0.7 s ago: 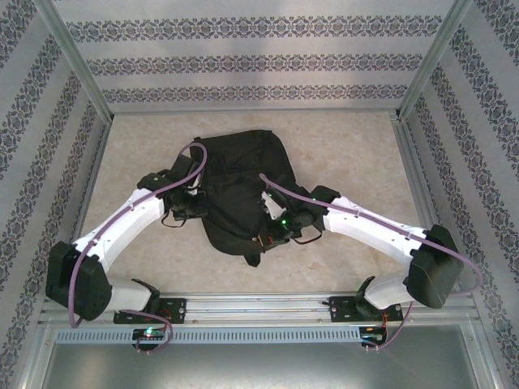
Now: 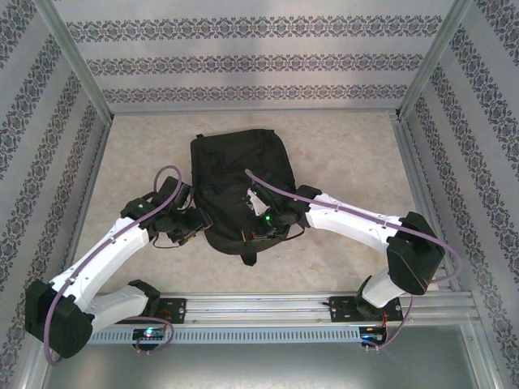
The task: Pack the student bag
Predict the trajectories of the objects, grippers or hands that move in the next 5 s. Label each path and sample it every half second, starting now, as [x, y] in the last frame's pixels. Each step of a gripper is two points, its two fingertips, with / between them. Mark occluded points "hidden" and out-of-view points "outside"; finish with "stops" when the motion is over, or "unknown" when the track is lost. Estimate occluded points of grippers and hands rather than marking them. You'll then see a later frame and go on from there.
black backpack: [242, 193] [242, 193] [242, 193] [241, 192] [238, 192] [234, 191] [230, 189] stops
robot's left gripper: [195, 234]/[208, 226] [208, 229]/[214, 225] [205, 226]/[205, 226] [198, 223]/[198, 223] [189, 220]/[189, 220] [181, 216]/[181, 216] [171, 205]/[176, 204] [179, 228]/[194, 218] [196, 239]/[207, 230] [202, 235]/[202, 234] [196, 234]/[196, 233]
robot's right gripper: [246, 239]/[246, 239] [246, 240]/[247, 240] [254, 245]/[254, 245] [255, 243]/[256, 243] [256, 239]/[256, 239] [260, 238]/[261, 238] [256, 231]/[256, 231] [244, 232]/[244, 231] [243, 232]/[243, 232] [251, 239]/[251, 239] [256, 234]/[257, 233]

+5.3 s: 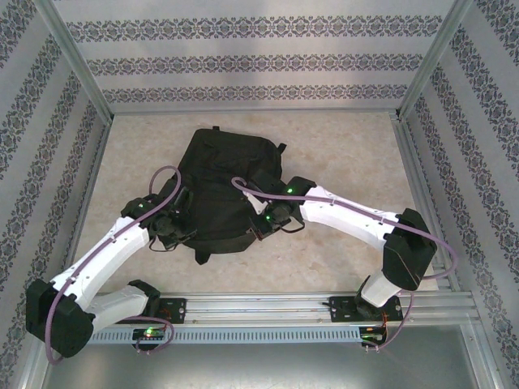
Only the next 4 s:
robot's left gripper: [189, 235]/[189, 235] [185, 235]/[186, 234] [189, 235]/[189, 235] [203, 239]/[203, 239] [195, 224]/[223, 222] [133, 205]/[164, 201] [147, 195]/[175, 193] [144, 187]/[173, 184] [145, 191]/[173, 188]
robot's right gripper: [259, 231]/[259, 231] [267, 219]/[267, 219] [275, 200]/[276, 200] [279, 193]/[285, 192] [295, 180]/[326, 177] [331, 185]/[362, 183] [338, 190]/[367, 189] [340, 177]/[368, 179] [343, 179]/[370, 182]

